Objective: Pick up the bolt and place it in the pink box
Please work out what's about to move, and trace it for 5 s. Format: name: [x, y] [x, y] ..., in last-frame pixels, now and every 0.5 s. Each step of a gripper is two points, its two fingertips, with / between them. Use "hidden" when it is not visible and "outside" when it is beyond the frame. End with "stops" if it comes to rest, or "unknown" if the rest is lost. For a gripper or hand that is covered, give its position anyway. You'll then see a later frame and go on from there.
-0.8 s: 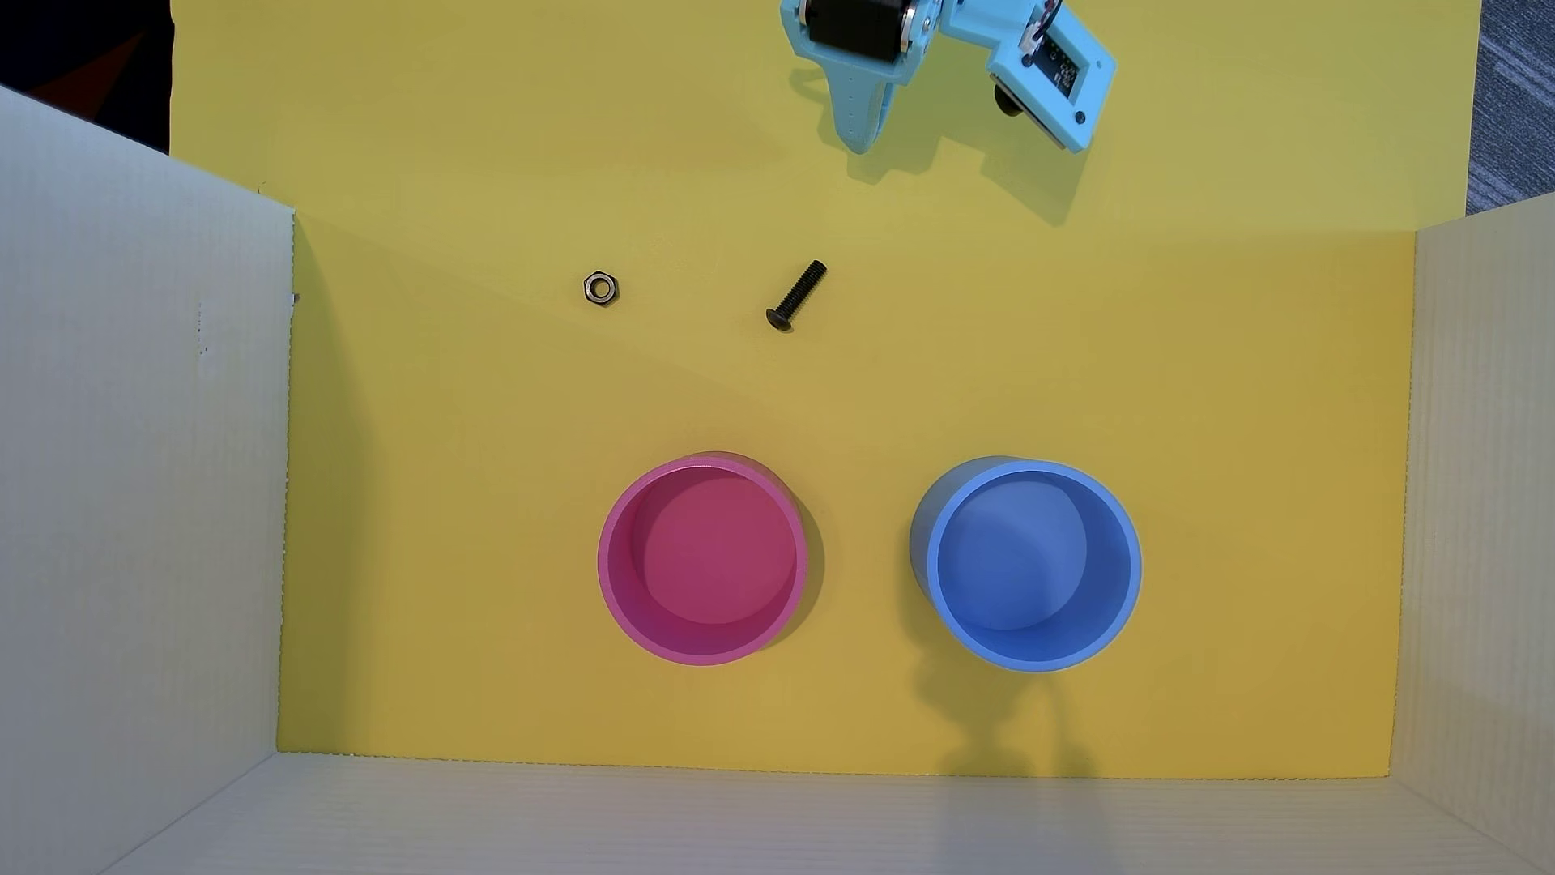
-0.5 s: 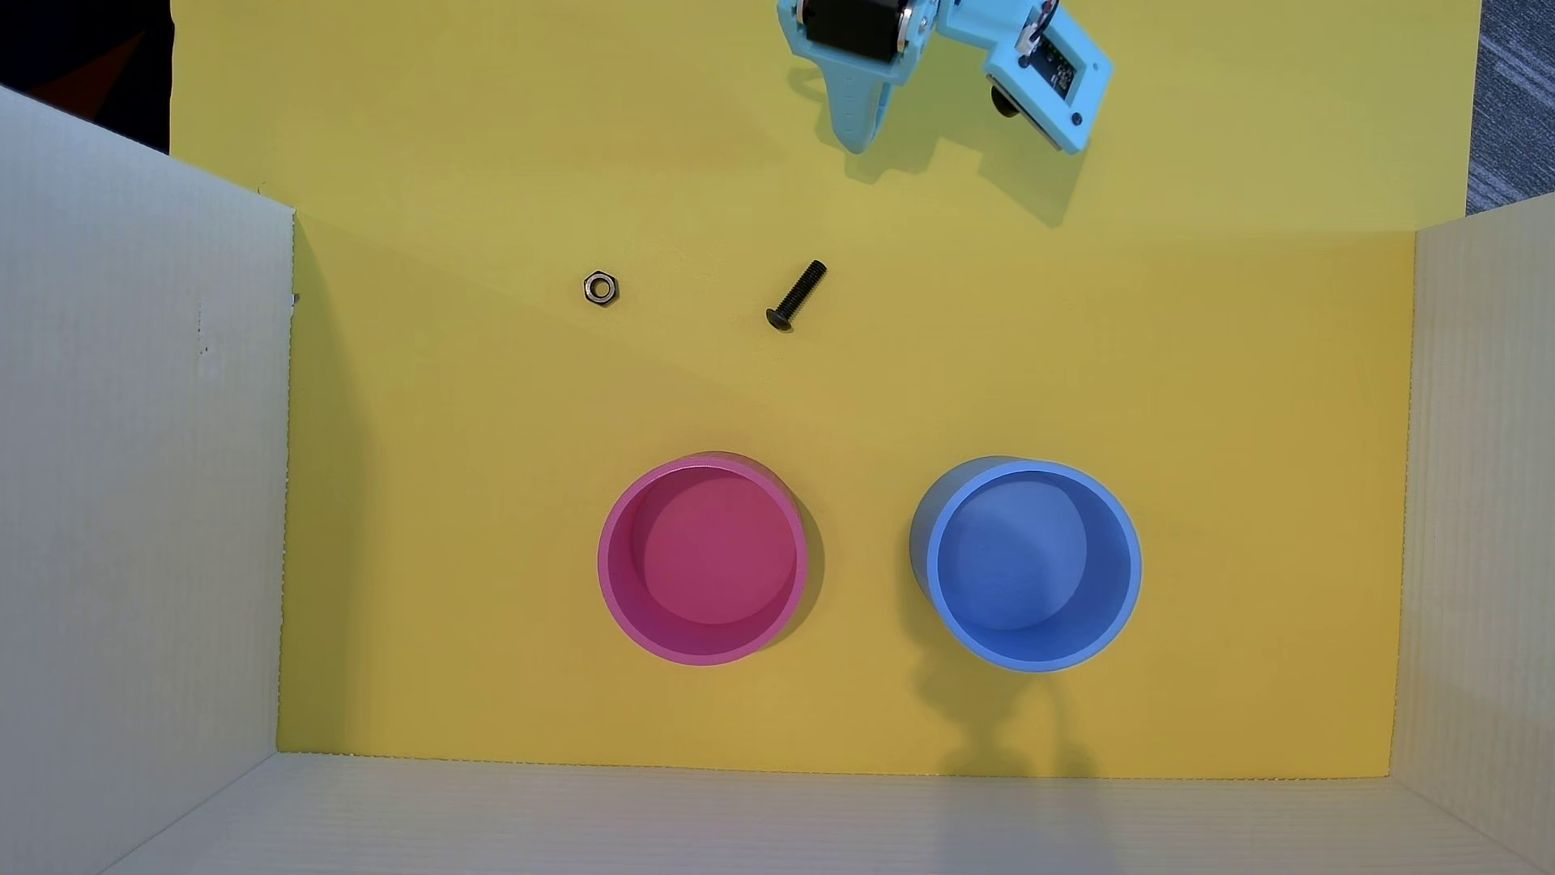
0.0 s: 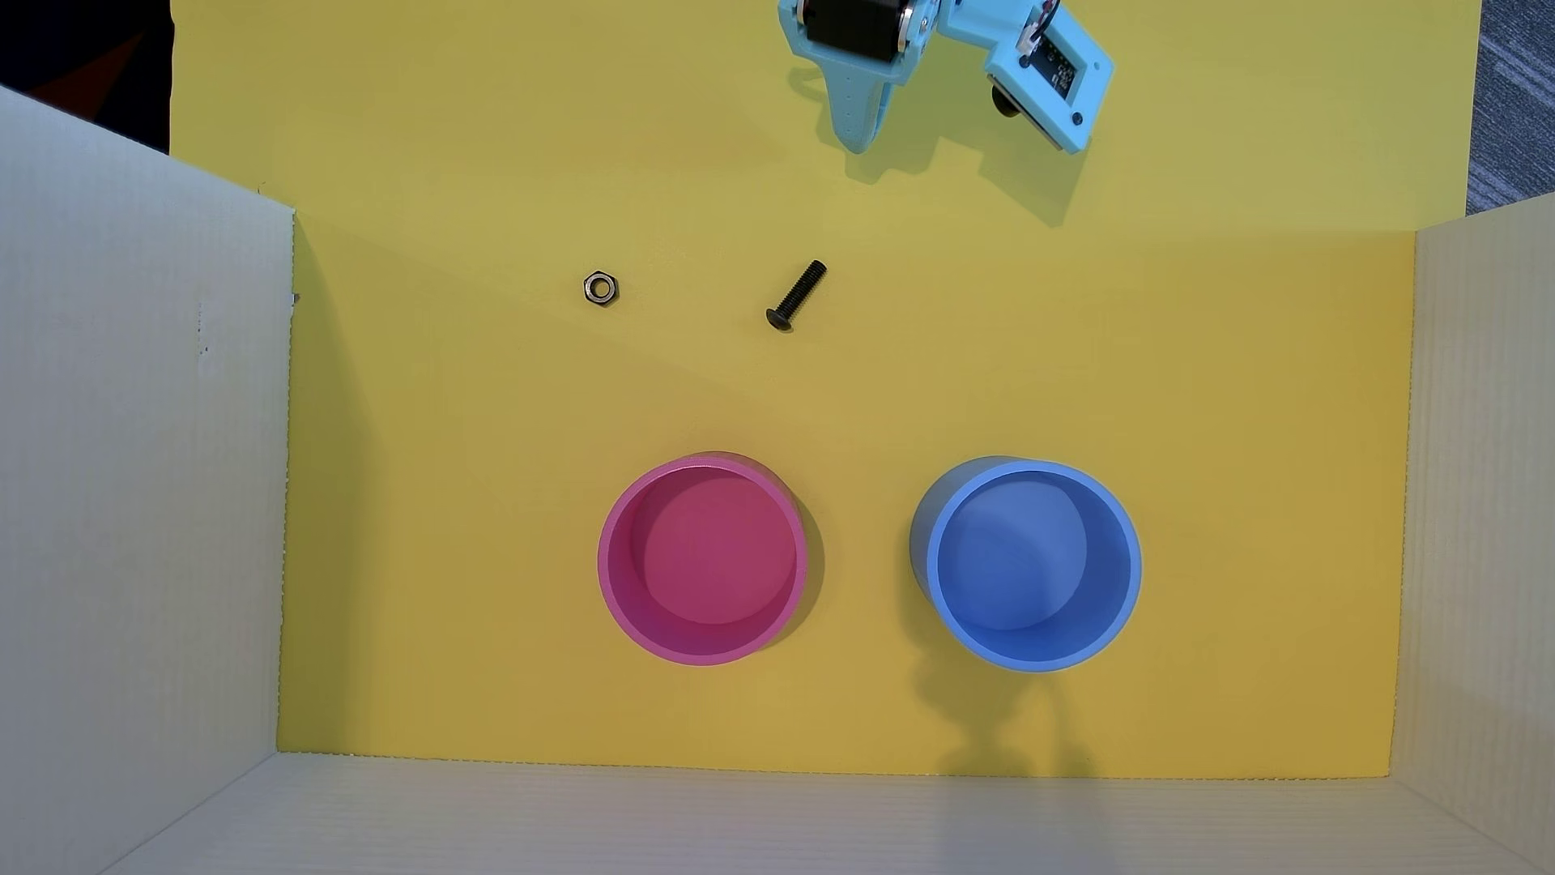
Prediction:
gripper: [851, 139]/[850, 141] [851, 139]/[850, 141] [777, 132]/[776, 134] [743, 170]/[741, 172] [725, 256]/[724, 259] [715, 261]/[716, 264] [822, 260]/[825, 264] [822, 256]/[827, 264] [821, 231]/[846, 269] [820, 225]/[843, 261] [814, 251]/[837, 285]

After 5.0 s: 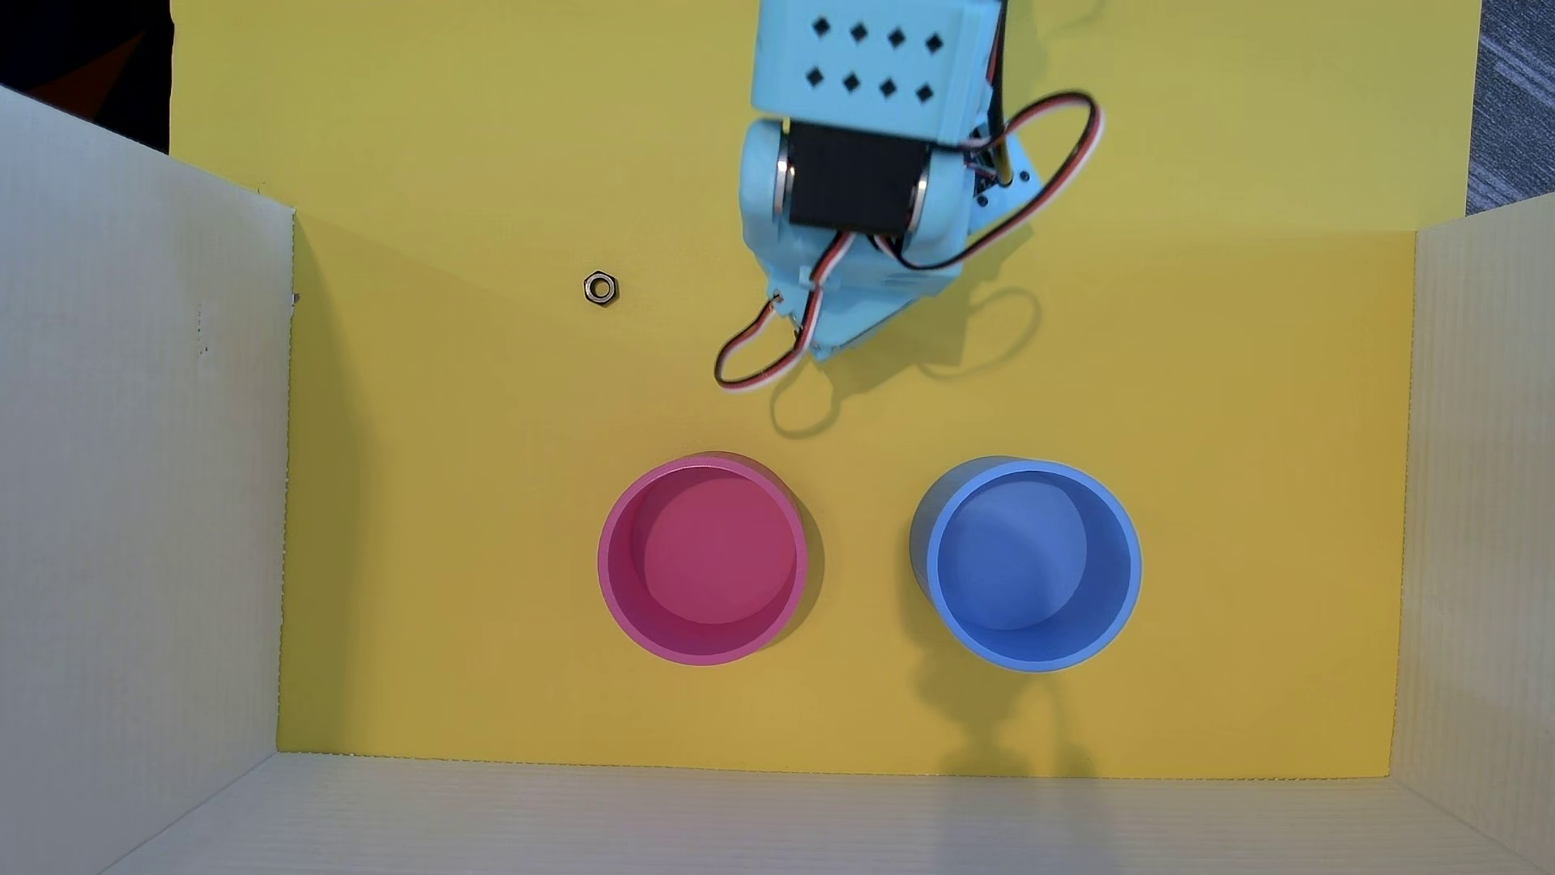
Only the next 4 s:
gripper: [814, 251]/[837, 285] [811, 285]/[814, 290] [815, 335]/[818, 342] [737, 478]/[736, 484] [720, 562]/[720, 576] [739, 468]/[739, 472] [750, 370]/[749, 371] [814, 271]/[814, 271] [866, 184]/[865, 186]

